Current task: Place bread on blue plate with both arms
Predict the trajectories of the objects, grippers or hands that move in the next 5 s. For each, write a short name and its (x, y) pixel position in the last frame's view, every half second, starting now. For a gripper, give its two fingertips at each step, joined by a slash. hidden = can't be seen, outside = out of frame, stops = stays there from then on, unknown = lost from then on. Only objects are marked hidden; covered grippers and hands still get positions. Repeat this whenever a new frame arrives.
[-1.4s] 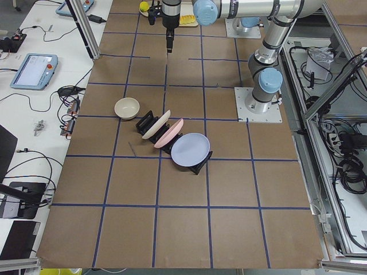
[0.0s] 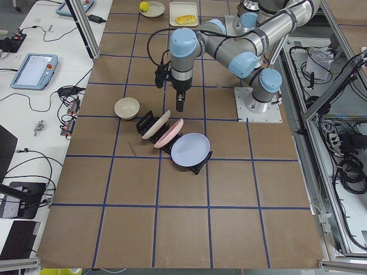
blue plate: (190, 150) (190, 150) (190, 150) (190, 150) (191, 148) (191, 146) (191, 144) (194, 130) (198, 111) (196, 92) (182, 75)
yellow bread: (185, 19) (185, 19) (185, 19) (185, 19) (185, 19) (185, 19) (185, 19) (185, 18) (184, 16) (182, 12) (179, 4)
left gripper: (179, 112)/(180, 108) (185, 134)/(187, 131) (191, 155)/(194, 153) (193, 170)/(196, 166) (191, 170)/(194, 165) (192, 166)/(194, 162) (192, 163)/(194, 160) (195, 151)/(196, 148) (198, 134)/(200, 131) (195, 115)/(197, 112) (179, 90)/(181, 88)
right gripper: outside outside outside (186, 16)/(181, 10) (186, 19)/(181, 13) (185, 20)/(181, 15) (185, 21)/(182, 16) (184, 20)/(181, 15) (183, 17)/(180, 13) (181, 13)/(179, 9) (179, 5)/(178, 3)

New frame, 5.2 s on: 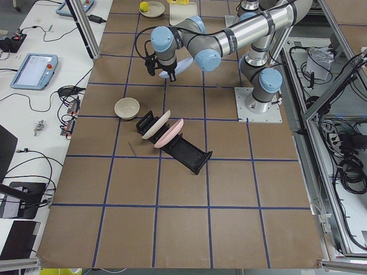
blue plate: (177, 68) (172, 56) (171, 48) (176, 49) (177, 53) (176, 59) stops
yellow bread: (178, 1) (180, 7) (181, 14) (176, 21) hidden hidden hidden hidden (177, 56) (176, 57) (175, 58)
left gripper: (173, 81)/(174, 78) (170, 67)/(172, 65) (170, 57)/(173, 55) (177, 58)/(179, 56) (177, 64)/(179, 61) (176, 70)/(177, 67) (175, 71)/(177, 68) (176, 69)/(177, 65) (176, 66)/(177, 62) (176, 62)/(178, 58) (175, 57)/(177, 55)
right gripper: (178, 2)/(177, 0) (178, 8)/(177, 5) (177, 15)/(176, 11) (175, 23)/(174, 19) (175, 29)/(174, 25) (176, 35)/(175, 31) (176, 41)/(176, 37) (176, 48)/(176, 44) (177, 54)/(176, 50) (176, 55)/(176, 50) (176, 53)/(175, 47)

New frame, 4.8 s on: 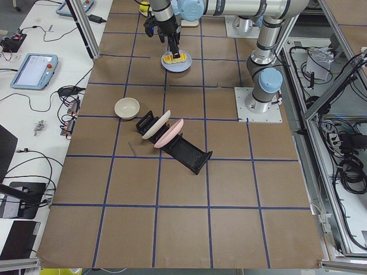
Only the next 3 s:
left gripper: (176, 58)/(178, 56) (174, 56)/(175, 53) (171, 54)/(172, 51) stops

